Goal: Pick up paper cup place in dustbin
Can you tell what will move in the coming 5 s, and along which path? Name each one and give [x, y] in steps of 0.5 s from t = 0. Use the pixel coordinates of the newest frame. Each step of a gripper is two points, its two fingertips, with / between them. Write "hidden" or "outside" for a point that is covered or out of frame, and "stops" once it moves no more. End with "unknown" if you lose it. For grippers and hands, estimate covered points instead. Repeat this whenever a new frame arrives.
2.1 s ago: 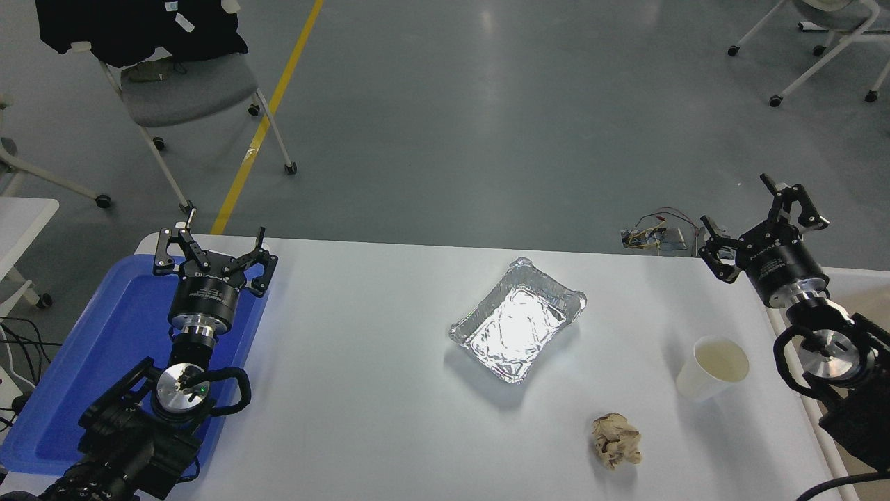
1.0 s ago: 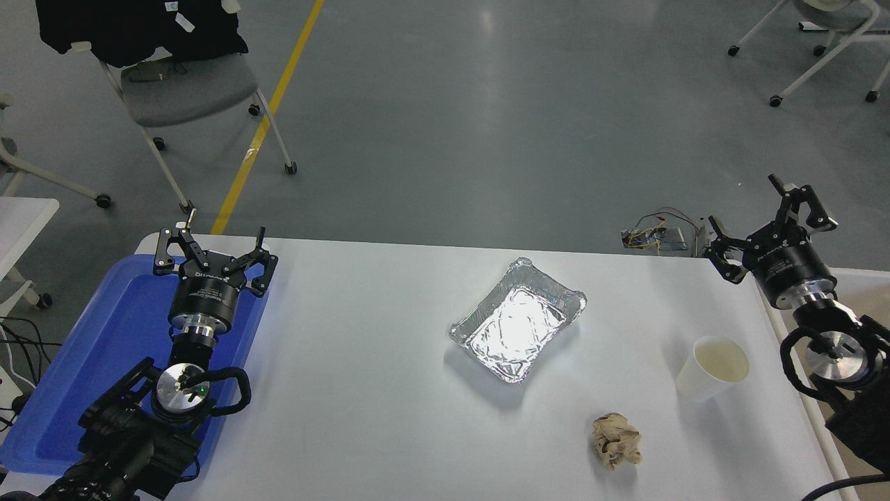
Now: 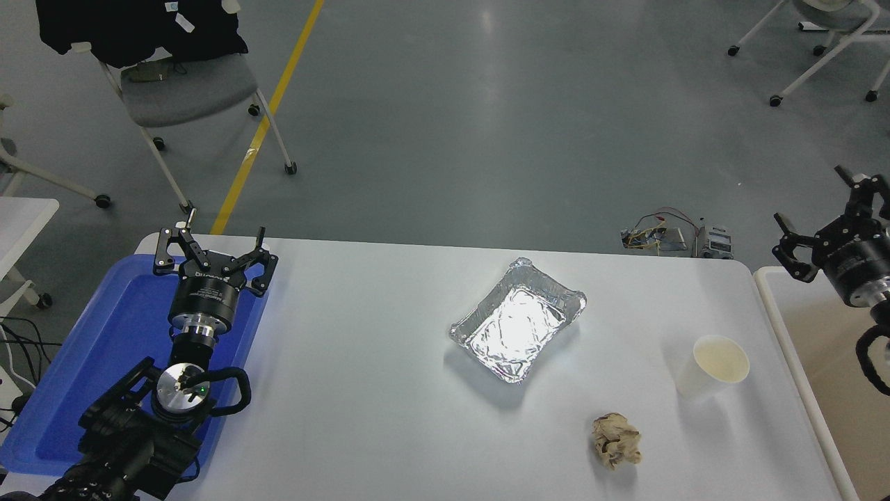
robot's right gripper: [829, 168]/[772, 211] [850, 134]/[811, 190] [810, 120]/[812, 178] [771, 148]/[817, 188] [739, 195]/[807, 214] [715, 242]/[790, 252] [705, 277]/[779, 282] [702, 303]/[770, 305] [714, 333]/[778, 333] [720, 354]/[781, 354] [726, 366]/[779, 366]

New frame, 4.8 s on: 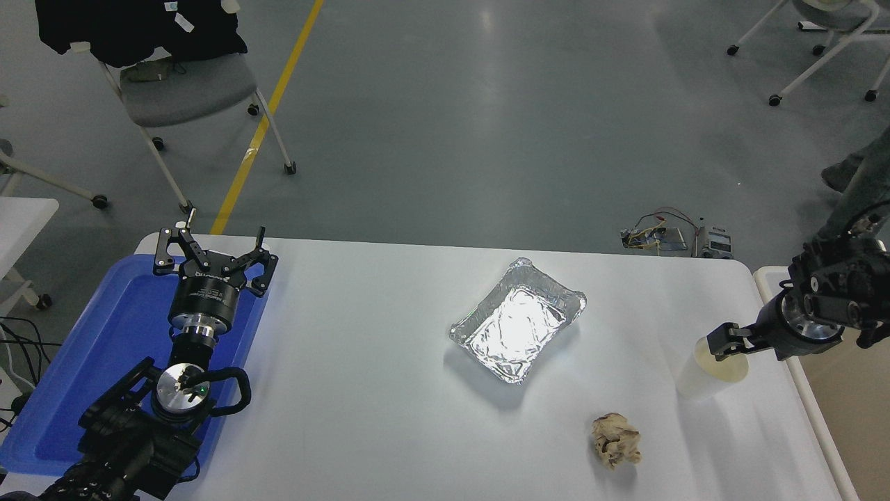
white paper cup: [712, 370] [712, 367] [712, 367] [730, 330] [754, 284] [799, 204] [818, 164] [862, 183] [884, 260] [872, 315] [869, 337]
robot's right gripper: [724, 361]/[780, 361] [730, 370]/[766, 370] [739, 372]/[739, 372] [747, 356]/[747, 356] [781, 294]/[781, 294] [831, 212]/[831, 212] [856, 166]/[856, 166] outside outside outside outside

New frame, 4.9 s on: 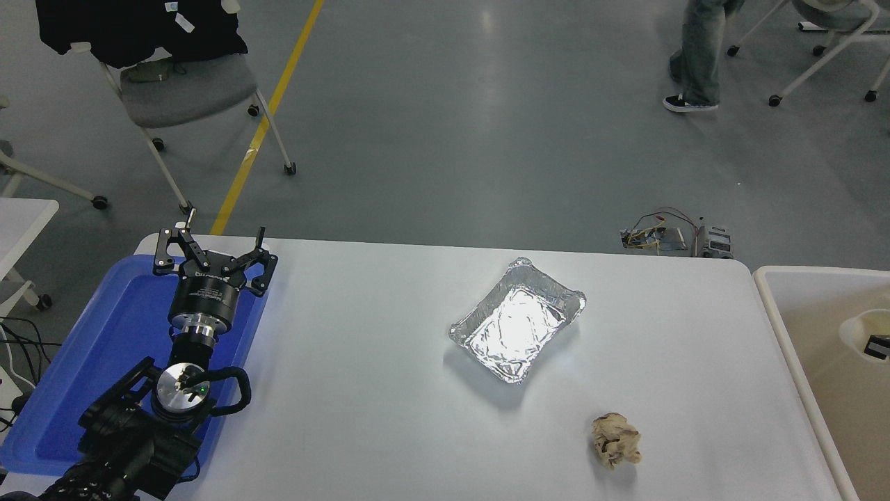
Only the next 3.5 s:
robot's right gripper: outside [871, 346]/outside [881, 328]/outside [886, 203]/outside [781, 169]/[847, 184] [730, 211]/[800, 222] [700, 273]/[774, 279] [682, 290]/[757, 292]

